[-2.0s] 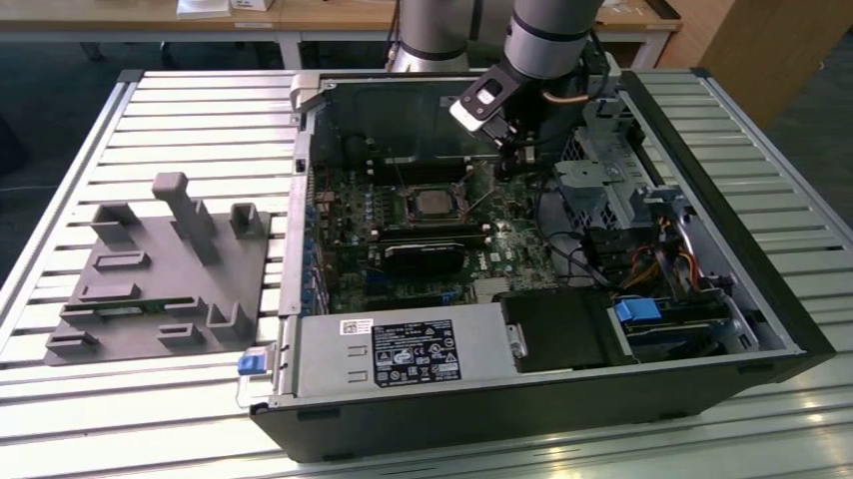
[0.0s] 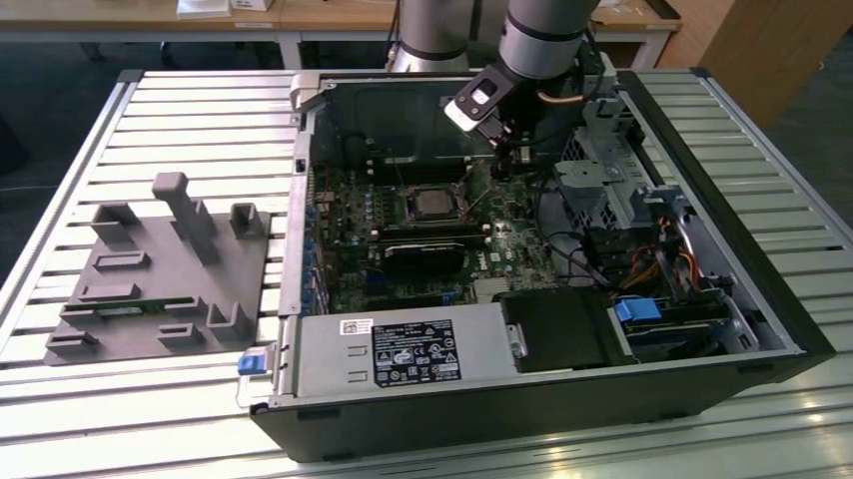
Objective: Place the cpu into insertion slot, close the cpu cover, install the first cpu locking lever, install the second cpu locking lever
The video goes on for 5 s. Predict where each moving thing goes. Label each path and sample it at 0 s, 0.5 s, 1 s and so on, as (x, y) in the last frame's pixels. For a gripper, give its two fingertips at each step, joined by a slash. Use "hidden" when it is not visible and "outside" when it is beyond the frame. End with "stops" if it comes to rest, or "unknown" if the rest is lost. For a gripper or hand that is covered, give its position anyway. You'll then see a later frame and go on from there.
metal cpu locking lever: (476, 201) (476, 201) (475, 200) (473, 200) (471, 198) (469, 197) (465, 196) (462, 195) stops
gripper: (498, 183)/(498, 183) (498, 183)/(497, 183) (496, 183)/(496, 183) (493, 184)/(493, 183) (490, 184)/(490, 183) (485, 184)/(485, 184) (479, 185)/(479, 185) (473, 186)/(473, 185) (468, 187)/(468, 186) (464, 188)/(464, 188) (462, 192)/(462, 192)

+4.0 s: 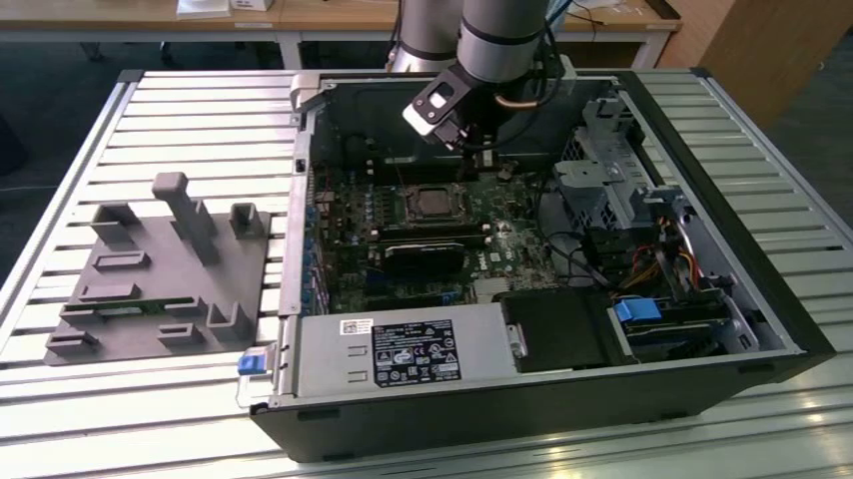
gripper: (468, 187)/(468, 186) (464, 188)/(464, 188) (462, 192)/(462, 192) (458, 193)/(458, 193) (450, 194)/(450, 193) (444, 194)/(444, 194) (439, 194)/(439, 194) stops

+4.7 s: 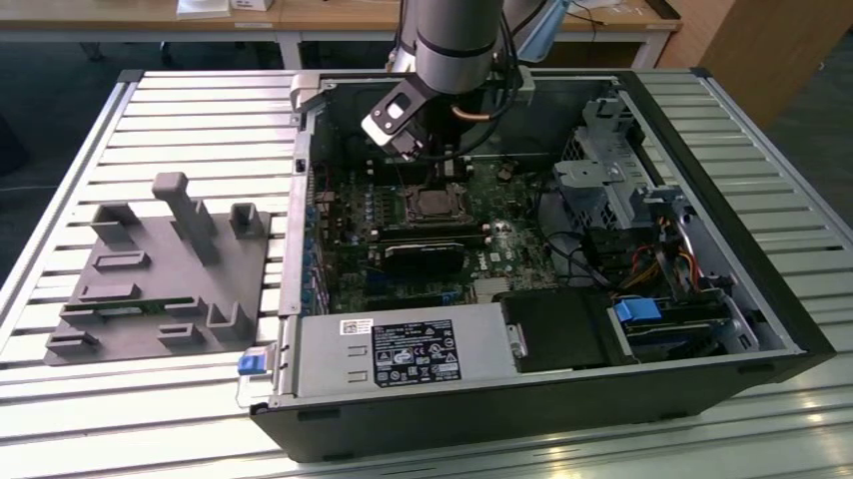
gripper: (436, 194)/(436, 194) (436, 193)/(436, 193) (436, 192)/(436, 191) (436, 191)/(436, 190) (436, 189)/(436, 188) (437, 186)/(437, 185) (437, 179)/(437, 179) stops

